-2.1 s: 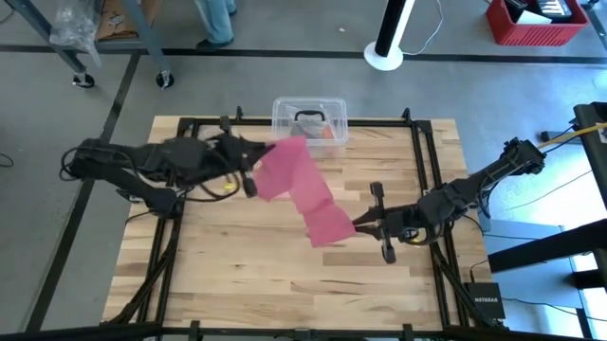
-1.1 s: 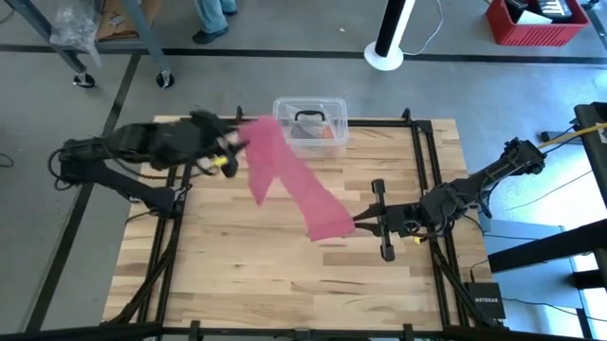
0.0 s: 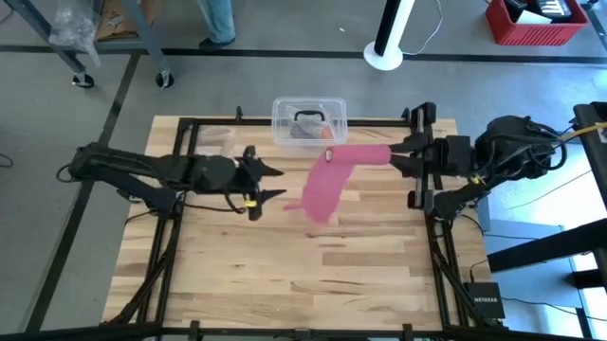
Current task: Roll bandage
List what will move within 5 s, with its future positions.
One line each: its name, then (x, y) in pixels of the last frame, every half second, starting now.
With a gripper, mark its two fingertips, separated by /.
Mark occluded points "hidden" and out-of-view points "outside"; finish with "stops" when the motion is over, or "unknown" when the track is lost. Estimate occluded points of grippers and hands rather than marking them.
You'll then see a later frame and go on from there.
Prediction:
pink bandage roll: (337, 176) (326, 200) (323, 202) (322, 201) (321, 206) (319, 220) (300, 226) (309, 211) (314, 227) (314, 236) (313, 240)
robot's left gripper: (284, 174)/(286, 190) (305, 188)/(305, 206) (317, 190)/(319, 207) (326, 198)/(328, 210) (322, 243)/(322, 243) (315, 260)/(315, 260) (301, 195)/(301, 195) (308, 160)/(308, 161) (320, 175)/(320, 176) (317, 192)/(317, 198) (288, 185)/(288, 197)
robot's right gripper: (374, 154)/(374, 152) (340, 184)/(340, 182) (336, 186)/(336, 184) (336, 184)/(336, 183) (339, 178)/(339, 176) (336, 184)/(336, 183) (333, 200)/(333, 198) (343, 239)/(343, 238) (347, 250)/(347, 249) (348, 252)/(347, 251) (344, 243)/(344, 242)

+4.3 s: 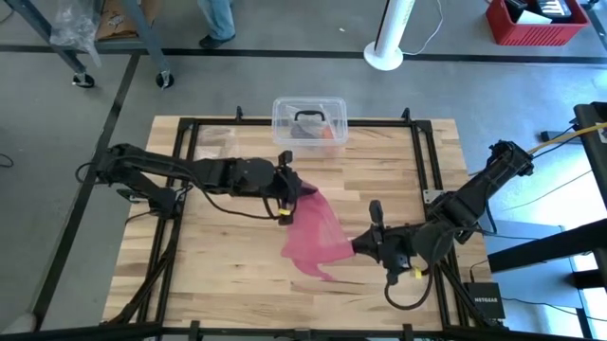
pink bandage roll: (315, 234) (314, 238) (312, 243) (312, 244) (315, 231) (319, 219) (319, 209) (315, 203) (313, 200) (312, 196) (322, 202)
robot's left gripper: (316, 188)/(316, 190) (300, 184)/(301, 196) (286, 201)/(282, 213) (293, 183)/(293, 196) (291, 201)/(292, 213) (294, 209)/(295, 221) (301, 204)/(302, 212) (276, 173)/(276, 173) (271, 199)/(271, 209) (269, 159)/(272, 171) (270, 180)/(273, 192)
robot's right gripper: (348, 252)/(347, 251) (348, 249)/(347, 247) (339, 240)/(339, 239) (336, 231)/(336, 230) (342, 203)/(342, 202) (343, 203)/(343, 201) (343, 202)/(343, 201) (346, 226)/(346, 224) (344, 231)/(344, 229) (339, 183)/(339, 181) (350, 186)/(350, 185)

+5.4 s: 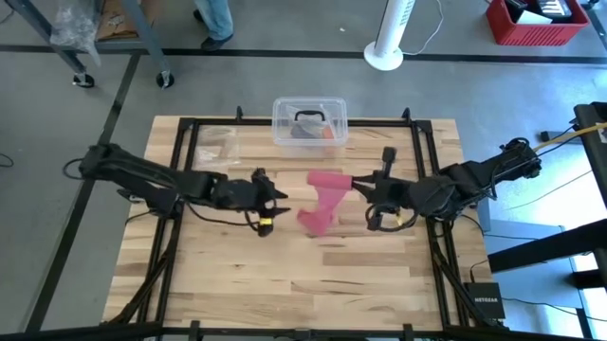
pink bandage roll: (325, 198) (326, 170) (328, 172) (330, 173) (329, 176) (328, 180) stops
robot's left gripper: (289, 199)/(290, 210) (287, 199)/(287, 212) (303, 199)/(305, 211) (313, 190)/(315, 199) (299, 191)/(301, 201) (308, 192)/(311, 205) (315, 201)/(315, 203) (307, 204)/(308, 214) (301, 204)/(302, 217) (294, 206)/(294, 218) (306, 199)/(307, 211)
robot's right gripper: (344, 180)/(345, 178) (360, 154)/(360, 153) stops

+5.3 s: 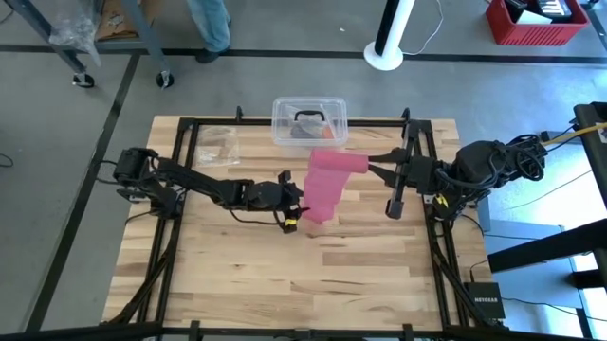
pink bandage roll: (329, 181) (333, 173) (350, 146) (361, 137) (342, 162) (336, 174) (339, 181) (334, 208) (329, 217) (325, 221) (321, 225)
robot's left gripper: (311, 198)/(312, 209) (309, 213)/(309, 214) (299, 214)/(299, 214) (298, 214)/(298, 214) (299, 212)/(299, 212) (305, 208)/(305, 208) (296, 207)/(296, 217) (287, 187)/(287, 202) (286, 206)/(286, 220) (288, 208)/(289, 221) (291, 209)/(292, 222)
robot's right gripper: (356, 160)/(357, 158) (359, 153)/(359, 151) (393, 114)/(393, 113) (461, 58)/(462, 56) (404, 116)/(404, 114) (361, 154)/(361, 152) (361, 155)/(361, 153) (351, 192)/(350, 190) (333, 207)/(333, 206) (331, 207)/(331, 205) (324, 212)/(324, 210)

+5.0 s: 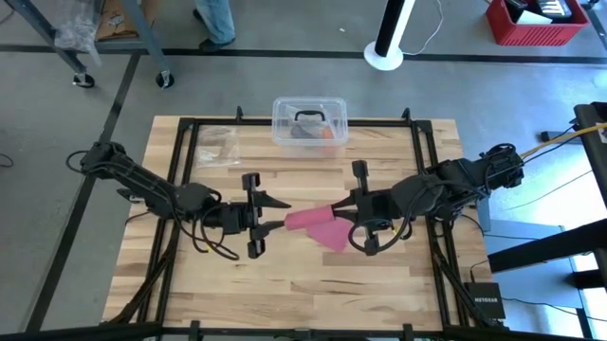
pink bandage roll: (321, 225) (318, 224) (318, 226) (305, 232) (305, 232) (305, 233) (311, 235) (326, 239) (341, 238) (342, 224) (329, 205)
robot's left gripper: (291, 209)/(292, 222) (294, 213)/(294, 218) (288, 217)/(288, 217) (273, 227)/(273, 228) (273, 227)/(273, 229) (273, 227)/(273, 229) (275, 210)/(275, 212) (284, 179)/(284, 180) (305, 185)/(305, 185) (316, 221)/(316, 221) (314, 252)/(314, 253)
robot's right gripper: (324, 212)/(324, 210) (318, 212)/(318, 210) (351, 208)/(350, 192) (356, 224)/(355, 210) (335, 235)/(333, 219) (325, 249)/(322, 239) (338, 271)/(337, 271) (356, 305)/(356, 305) (360, 289)/(360, 289) (357, 154)/(357, 154) (324, 122)/(324, 122)

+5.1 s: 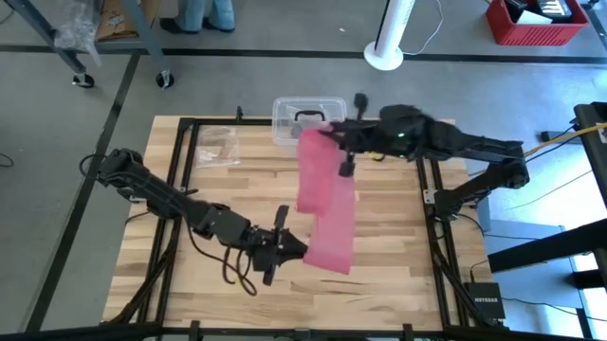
pink bandage roll: (326, 201) (324, 207) (321, 213) (319, 224) (320, 244) (321, 240) (325, 227) (325, 225) (325, 223) (329, 217) (333, 220)
robot's left gripper: (313, 257)/(313, 257) (310, 238)/(310, 239) (312, 224)/(312, 224) (312, 221)/(312, 222) (312, 232)/(312, 233) (306, 215)/(306, 217) (309, 203)/(309, 205) (309, 203)/(309, 204) (309, 204)/(309, 206) (304, 176)/(304, 177) (315, 176)/(315, 176)
robot's right gripper: (318, 130)/(318, 129) (316, 166)/(316, 163) (319, 169)/(324, 152) (335, 185)/(341, 170) (360, 193)/(362, 174) (354, 232)/(351, 212) (341, 240)/(339, 221) (324, 234)/(323, 218) (324, 228)/(324, 225) (329, 261)/(328, 261) (345, 289)/(345, 289)

